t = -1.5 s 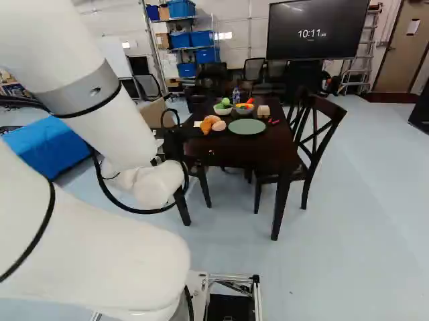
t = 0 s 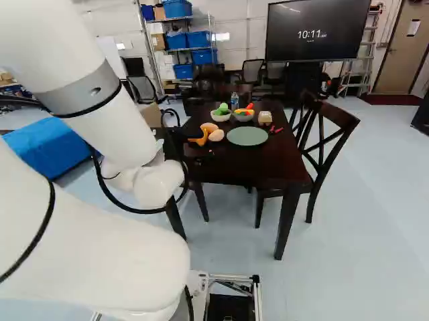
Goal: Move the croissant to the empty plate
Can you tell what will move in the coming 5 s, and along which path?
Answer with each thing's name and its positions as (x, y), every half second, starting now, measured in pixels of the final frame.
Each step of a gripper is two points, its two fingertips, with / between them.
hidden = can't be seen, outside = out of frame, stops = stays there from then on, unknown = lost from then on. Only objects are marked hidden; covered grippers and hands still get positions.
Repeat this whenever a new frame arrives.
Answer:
black two-finger gripper: (202, 134)/(210, 152) (201, 129)/(211, 147) (200, 126)/(213, 141) (198, 124)/(215, 137) (196, 122)/(215, 134) (194, 120)/(215, 131) (192, 120)/(215, 129) (190, 120)/(213, 128) (188, 121)/(212, 126) (186, 123)/(211, 127) (185, 127)/(211, 130)

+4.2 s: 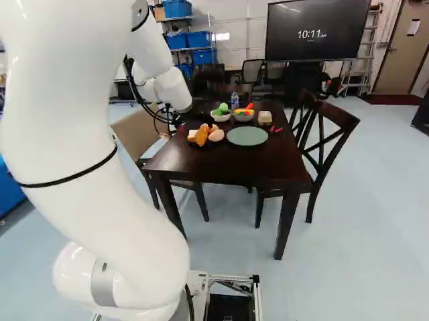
black two-finger gripper: (187, 121)/(212, 126) (185, 124)/(211, 128) (184, 129)/(210, 131) (185, 133)/(211, 136) (186, 135)/(212, 138) (186, 136)/(212, 138) (188, 136)/(210, 138) (192, 136)/(208, 137) (194, 135)/(205, 136) stops

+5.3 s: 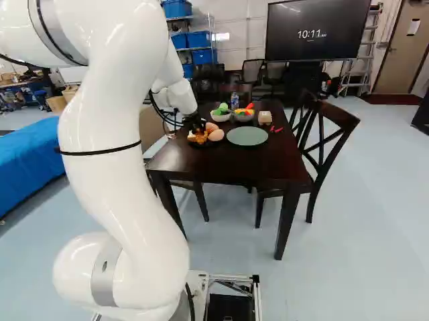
golden brown croissant: (201, 136) (201, 134) (202, 130) (209, 124) (219, 120) (229, 120) (233, 122) (239, 127) (242, 132) stops
black two-finger gripper: (196, 133)/(203, 134) (197, 129)/(204, 130) (199, 124)/(206, 125) (206, 120)/(212, 120) (216, 116)/(223, 116) (225, 116)/(232, 116) (230, 118)/(237, 118) (236, 123)/(242, 123) (238, 129)/(245, 129) (237, 130)/(248, 131) (232, 130)/(253, 132)

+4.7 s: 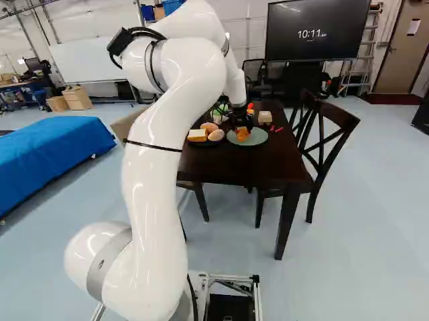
black two-finger gripper: (236, 130)/(249, 132) (230, 129)/(255, 132) (229, 127)/(255, 130) (229, 125)/(255, 128) (227, 122)/(253, 125) (224, 122)/(251, 124) (221, 122)/(248, 124) (217, 123)/(245, 126) (211, 126)/(239, 129) (204, 127)/(231, 135) (202, 128)/(225, 140)

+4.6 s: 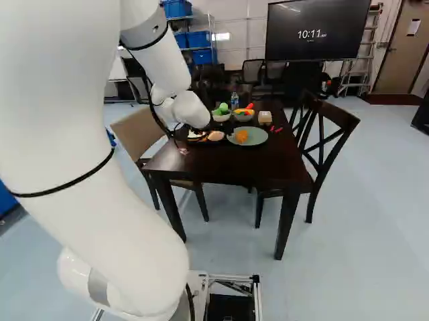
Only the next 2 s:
black two-finger gripper: (203, 127)/(229, 136) (202, 129)/(224, 141) (201, 130)/(218, 146) (202, 132)/(214, 150) (202, 134)/(212, 151)

